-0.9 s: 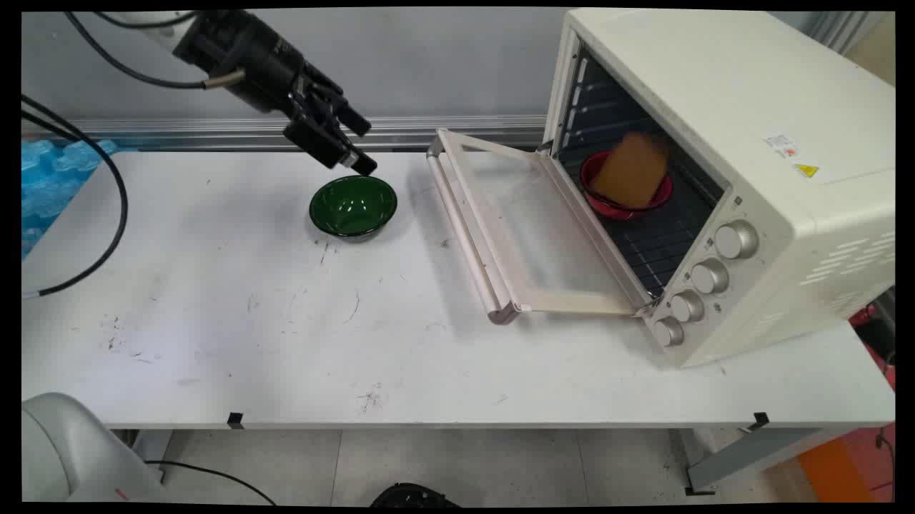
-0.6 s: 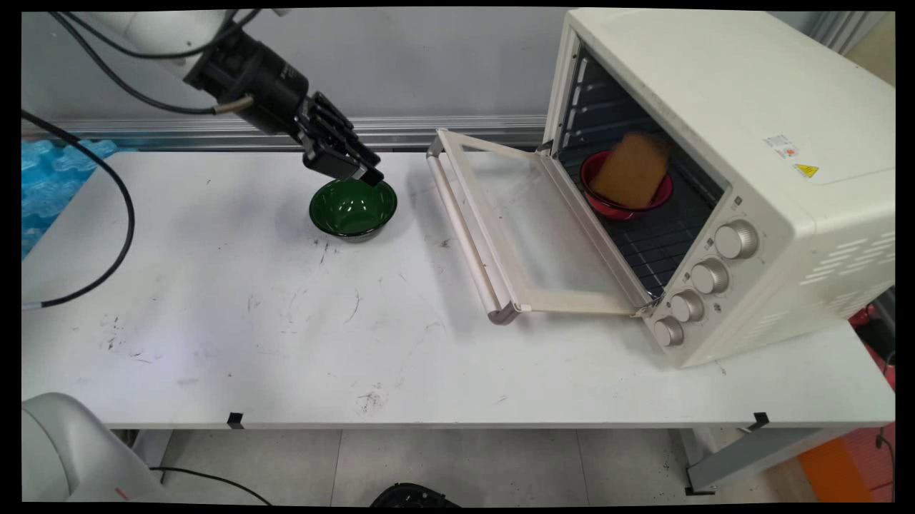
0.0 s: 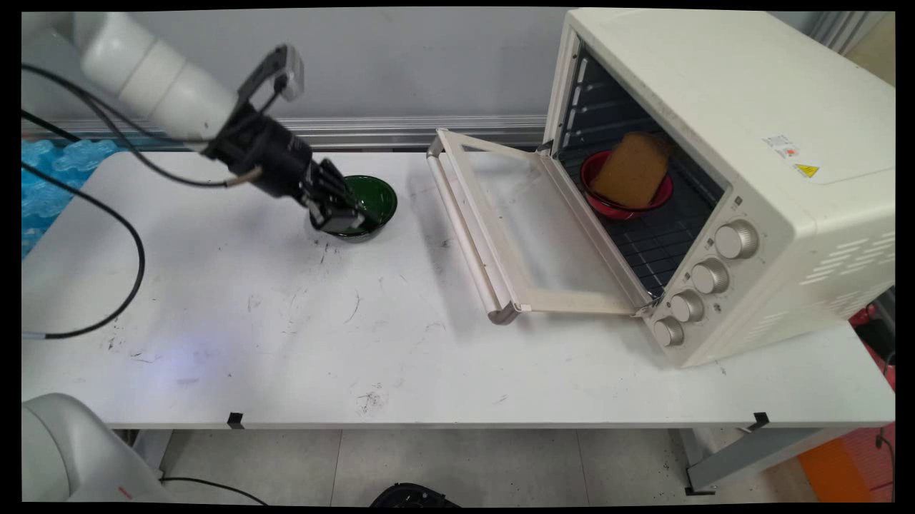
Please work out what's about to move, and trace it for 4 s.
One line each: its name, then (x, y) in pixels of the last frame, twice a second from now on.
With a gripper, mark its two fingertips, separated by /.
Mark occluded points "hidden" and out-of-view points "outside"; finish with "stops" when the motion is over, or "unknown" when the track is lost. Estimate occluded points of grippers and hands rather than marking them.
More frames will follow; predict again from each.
oven door with glass window: (530, 224) (530, 224) (530, 224) (530, 224) (530, 224) (531, 223) (534, 217) (541, 209) (550, 200)
black robot gripper: (356, 226)/(377, 224) (368, 255)/(388, 258) (395, 251)/(412, 253) (412, 246)/(426, 247) (426, 240)/(440, 240) (436, 228)/(450, 229) (445, 214)/(457, 216) (454, 198)/(465, 200) (469, 186)/(479, 188)

